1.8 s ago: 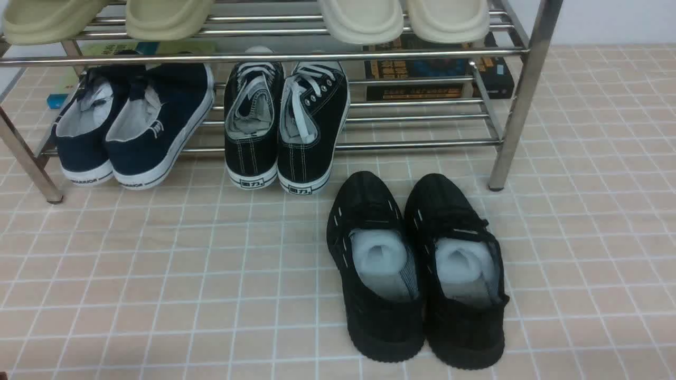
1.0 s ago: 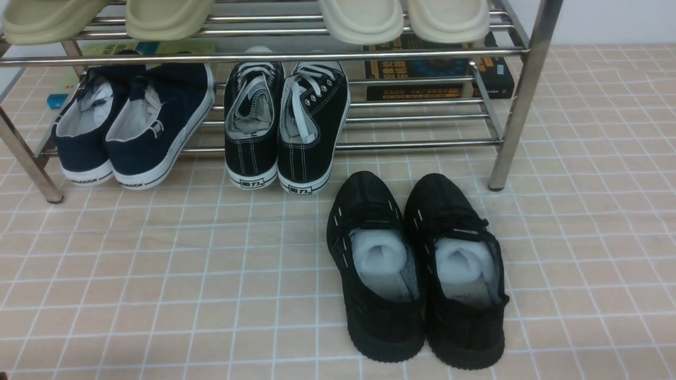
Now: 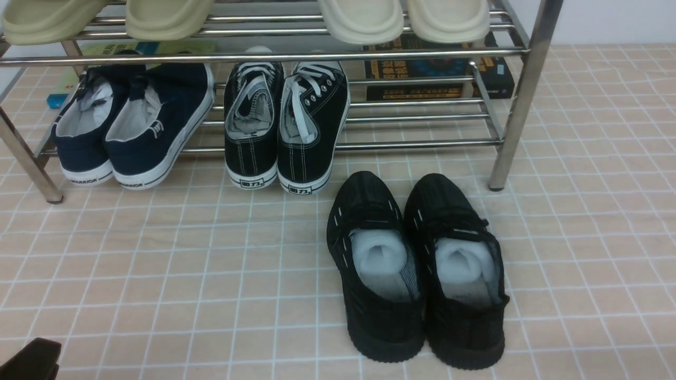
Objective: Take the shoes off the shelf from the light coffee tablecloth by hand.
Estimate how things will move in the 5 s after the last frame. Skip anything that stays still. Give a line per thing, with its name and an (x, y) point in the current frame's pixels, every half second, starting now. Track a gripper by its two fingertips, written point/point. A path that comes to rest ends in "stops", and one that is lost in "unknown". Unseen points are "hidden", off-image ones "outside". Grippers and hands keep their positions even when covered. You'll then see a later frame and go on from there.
navy slip-on shoe: (95, 121) (95, 121) (95, 121) (95, 121) (95, 121) (95, 121) (97, 120) (59, 128) (27, 132) (35, 201) (47, 261)
robot's left gripper: (38, 369)/(40, 353) outside (12, 307)/(12, 307) (15, 234)/(17, 234) (30, 137)/(35, 134) (37, 125)/(68, 109) (64, 149)/(80, 139) (42, 151)/(46, 149) outside outside outside

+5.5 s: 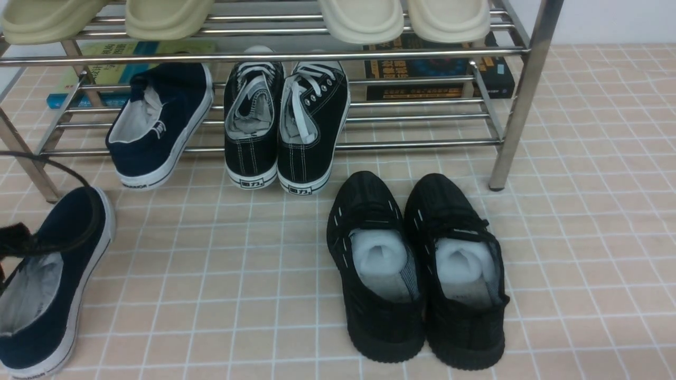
navy slip-on shoe: (159, 123) (159, 123) (159, 123) (159, 123) (159, 123) (110, 133) (115, 192) (136, 234) (141, 242) (139, 253) (138, 255)
robot's left gripper: outside/(6, 281) outside (50, 152)/(55, 150) (95, 132)/(127, 123) (124, 147)/(149, 136) (96, 146)/(98, 145) (41, 234)/(44, 233) (99, 248)/(102, 247) (108, 271)/(110, 270) (60, 256)/(79, 252) outside

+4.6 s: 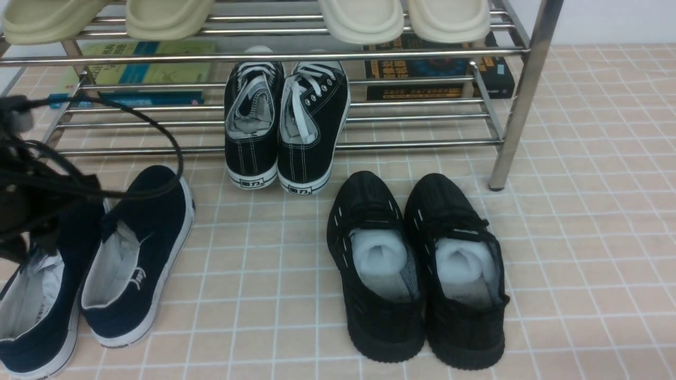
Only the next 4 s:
robot's left gripper: (37, 251)/(62, 246) outside (8, 336)/(8, 336) outside (17, 346)/(20, 346) outside outside outside outside

